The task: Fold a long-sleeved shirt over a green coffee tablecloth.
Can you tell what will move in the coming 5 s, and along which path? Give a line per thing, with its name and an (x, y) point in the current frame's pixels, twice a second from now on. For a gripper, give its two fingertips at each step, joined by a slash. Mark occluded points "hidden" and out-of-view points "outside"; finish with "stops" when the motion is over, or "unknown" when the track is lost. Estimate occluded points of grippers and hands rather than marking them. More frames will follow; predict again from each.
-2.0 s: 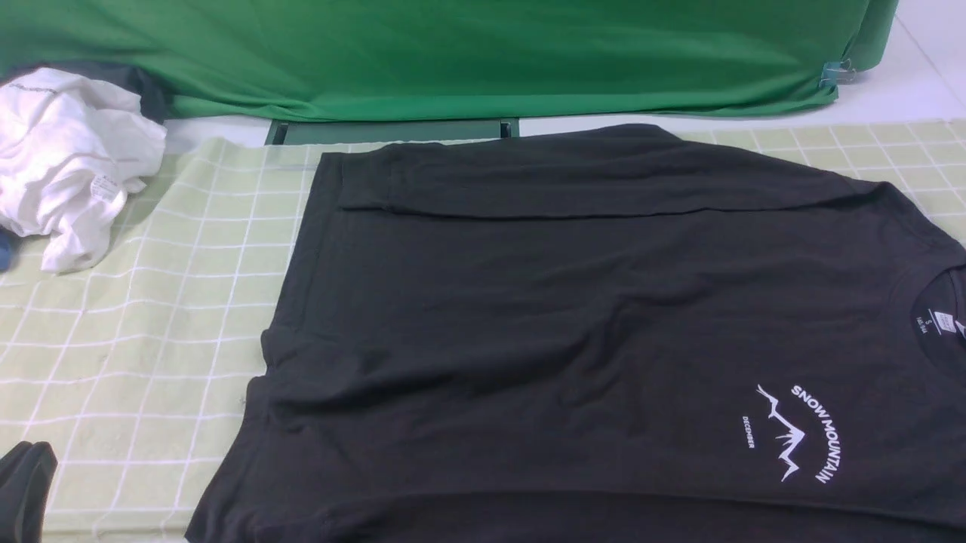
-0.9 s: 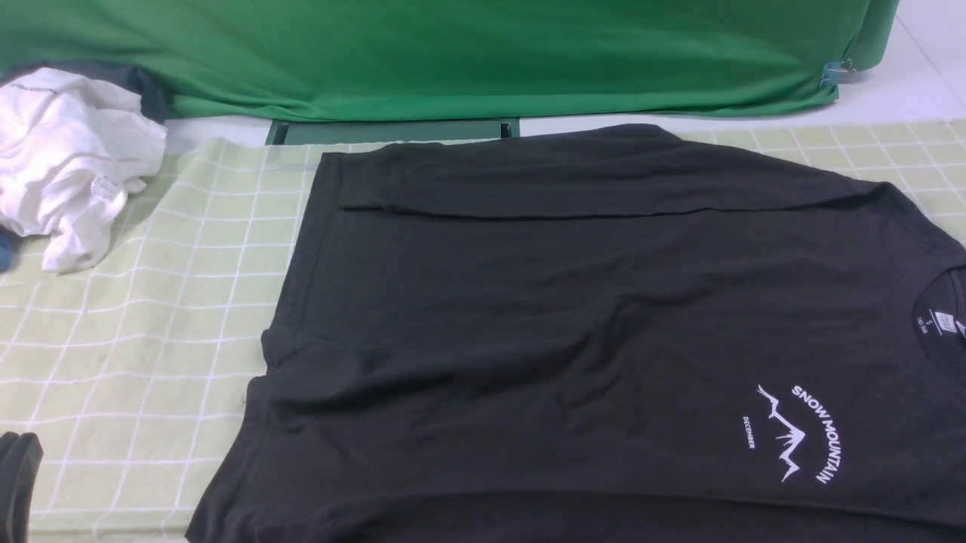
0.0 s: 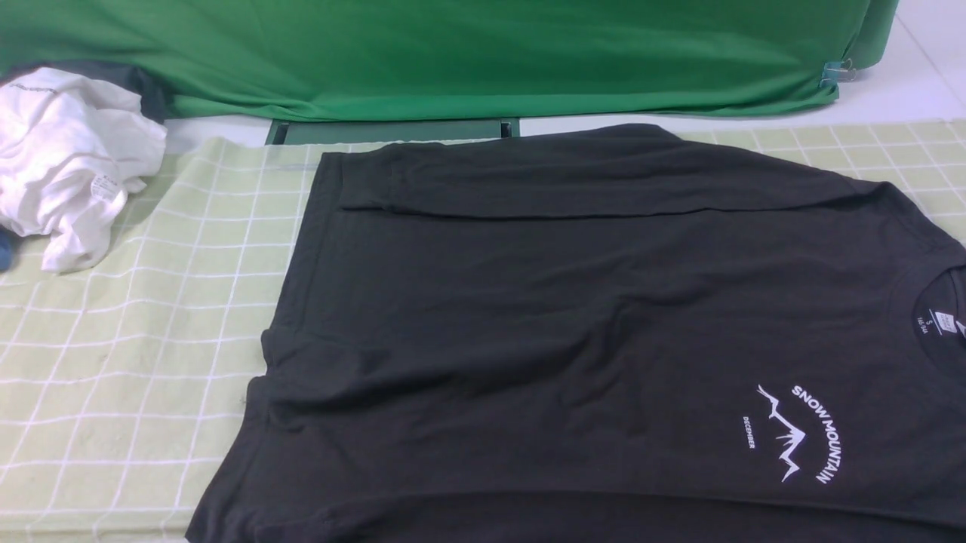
robot's left gripper: outside outside (33, 283)/(36, 283) (243, 522)/(243, 522) outside (261, 526)/(314, 538) (298, 540)/(300, 540) (295, 320)/(297, 321) (250, 152)/(252, 152) (266, 199)/(275, 202) (231, 215)/(270, 225)
robot's right gripper: outside outside outside (959, 361)/(960, 361) (915, 376)/(917, 376) (914, 375)/(918, 373) (912, 368)/(918, 366) (910, 364)/(918, 361) (909, 364)/(919, 360) (912, 388)/(924, 382) (806, 483)/(843, 446)

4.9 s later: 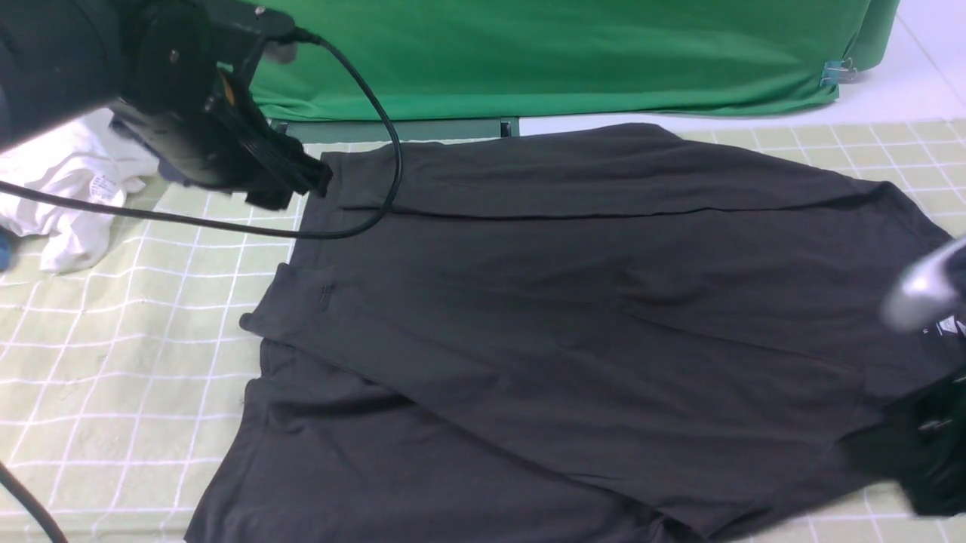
black long-sleeved shirt: (595, 344) (595, 344) (595, 344) (612, 356) (618, 364) (619, 365) (616, 367) (607, 375) stops
robot's left gripper: (237, 183)/(282, 197) (234, 377)/(234, 377) (234, 478)/(234, 478) (230, 480)/(232, 480) (235, 524)/(256, 524) outside outside outside outside stops
robot's right gripper: (857, 448)/(894, 421) outside/(739, 502) outside/(721, 513) outside outside outside outside outside outside outside outside

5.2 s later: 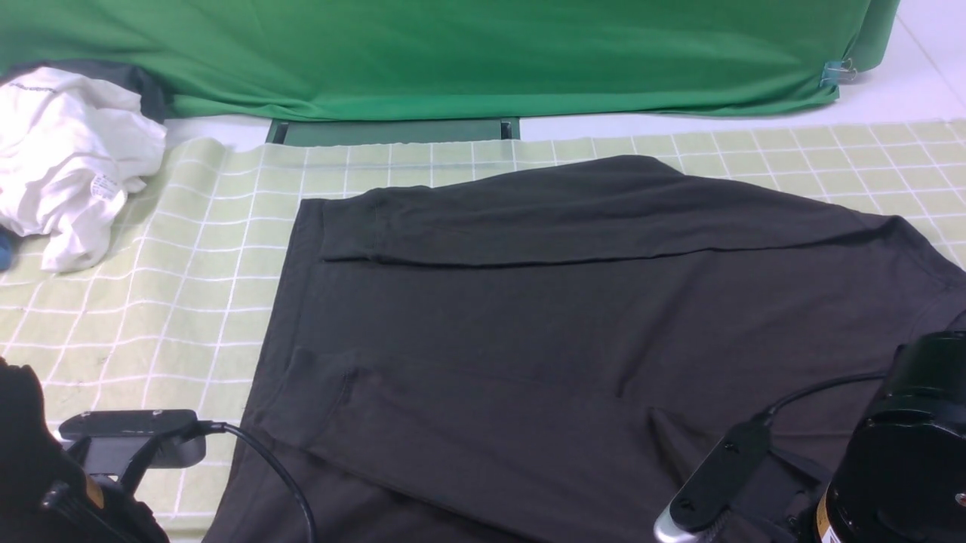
robot's left gripper: outside outside (155, 385)/(189, 387) (308, 229)/(315, 229) (311, 218)/(355, 224) (343, 240)/(363, 241) (337, 192)/(339, 193) (295, 229)/(299, 229) (293, 397)/(296, 397) (290, 466)/(310, 468) outside
robot's right gripper: outside outside outside (804, 535)/(805, 533) (803, 531)/(805, 528) (796, 523)/(800, 517) (807, 475)/(815, 465) (890, 365)/(891, 364) (879, 340)/(880, 339) (871, 344)/(872, 344) (867, 349)/(868, 348)

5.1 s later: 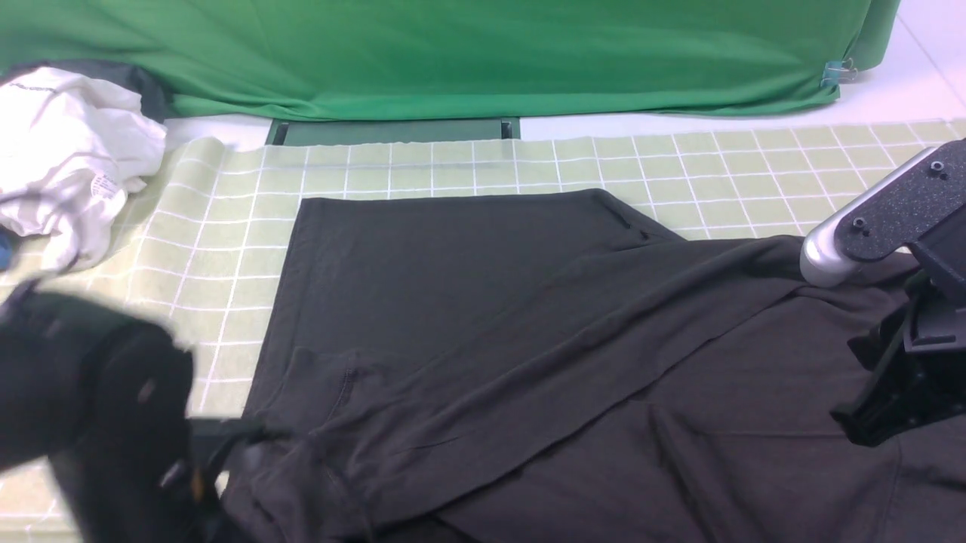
black long-sleeved shirt: (601, 395) (601, 395) (599, 396) (597, 396) (597, 394) (602, 373) (598, 340) (584, 306) (577, 289) stops
robot's left gripper: outside outside outside outside outside (199, 537)/(202, 537) (206, 310)/(209, 310) (274, 208)/(277, 207) (284, 194)/(286, 193) (258, 184)/(285, 180) (313, 153)/(318, 153)
robot's right gripper: (866, 349)/(868, 348) (850, 344)/(853, 342) (834, 445)/(837, 441) outside outside outside (761, 303)/(765, 298) (734, 213)/(738, 209) (664, 184)/(667, 181) (633, 186)/(652, 170) (687, 127)/(690, 125)

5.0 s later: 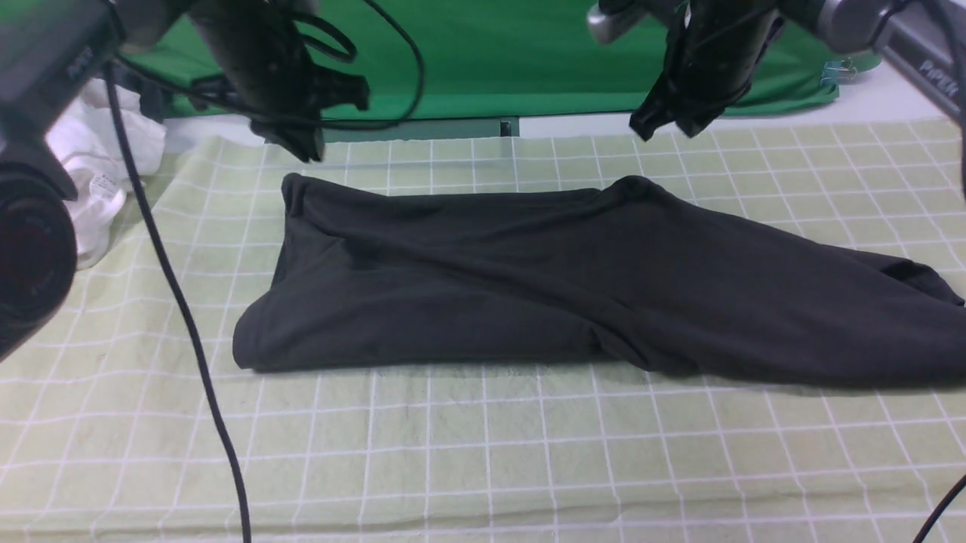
robot's left gripper: (313, 153)/(318, 153) (310, 287)/(311, 287) (294, 355)/(295, 355) (284, 356)/(285, 357) (284, 356)/(285, 357) (284, 355)/(286, 356) (281, 348)/(282, 349) (268, 285)/(270, 285) (267, 221)/(268, 221) (299, 146)/(318, 146) (299, 192)/(347, 192)
robot's right gripper: (687, 127)/(690, 125) (867, 178)/(867, 177) (898, 256)/(950, 246) (863, 301)/(909, 292) (893, 284)/(894, 283) (914, 237)/(919, 236) (947, 193)/(964, 189) (865, 126)/(865, 126) (872, 145)/(872, 145) (836, 145)/(836, 145) (818, 147)/(818, 147)

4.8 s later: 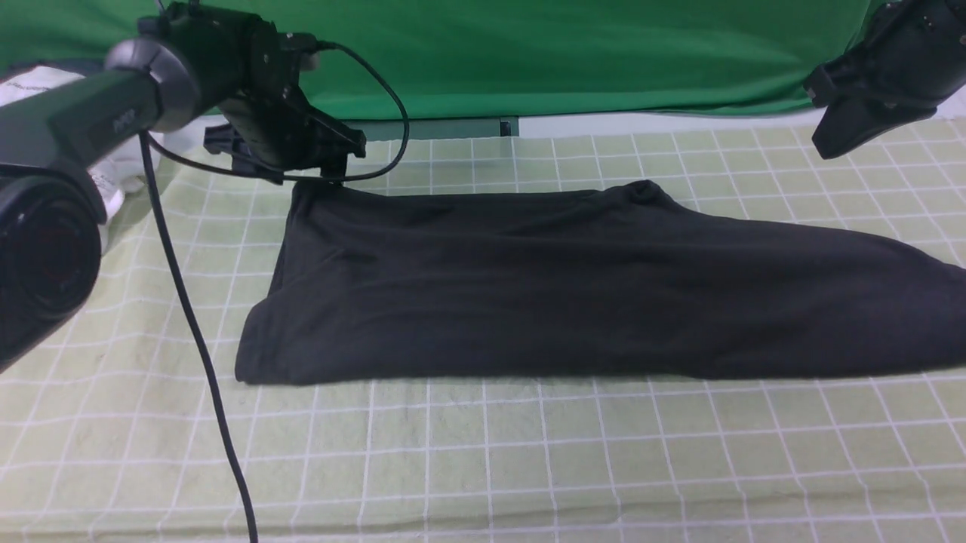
black long-sleeved shirt: (580, 288) (574, 285) (568, 283) (563, 281) (566, 282) (566, 282) (576, 281) (610, 277) (586, 276) (530, 280) (480, 287)
robot's left gripper: (287, 175)/(338, 177) (322, 194)/(326, 194) (296, 168)/(298, 168) (246, 147)/(274, 151) (210, 165)/(211, 165) (232, 371)/(233, 371) (229, 322)/(230, 322) (131, 238)/(133, 238) (115, 251)/(117, 251) (121, 248)/(123, 248) (131, 270)/(133, 270)
robot's right gripper: (820, 147)/(821, 147) (817, 147)/(818, 147) (817, 147)/(818, 147) (884, 133)/(892, 131) (963, 252)/outside (920, 311)/outside (944, 318)/(949, 318) outside (915, 137)/(920, 137) (512, 192)/(516, 191) (342, 264)/(354, 263)

